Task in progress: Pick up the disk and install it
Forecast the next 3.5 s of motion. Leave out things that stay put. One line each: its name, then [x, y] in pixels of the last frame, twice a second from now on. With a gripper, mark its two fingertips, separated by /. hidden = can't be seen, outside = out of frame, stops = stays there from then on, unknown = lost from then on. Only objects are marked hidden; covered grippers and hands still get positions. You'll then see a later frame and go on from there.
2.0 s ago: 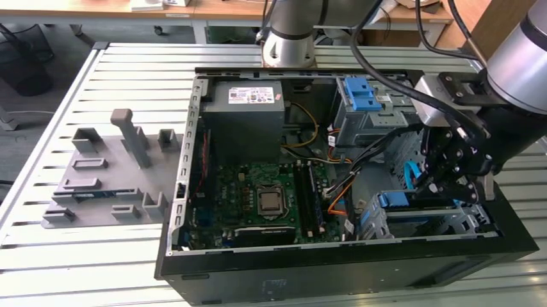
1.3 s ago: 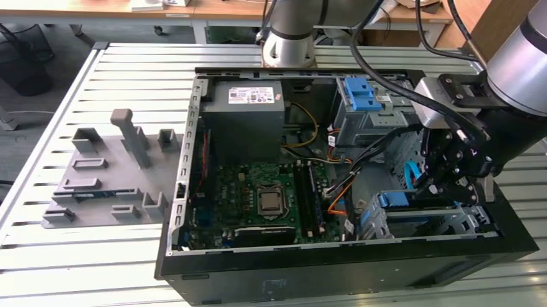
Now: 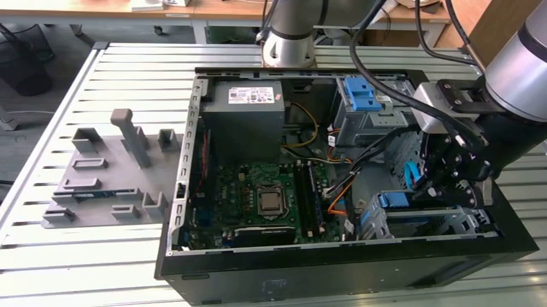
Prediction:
gripper: [421, 192]/[423, 196] [421, 192]/[423, 196] [420, 190]/[424, 199] [421, 188]/[425, 197] [421, 188]/[425, 197] [422, 187]/[426, 196] [425, 184]/[429, 193] [429, 182]/[431, 188]

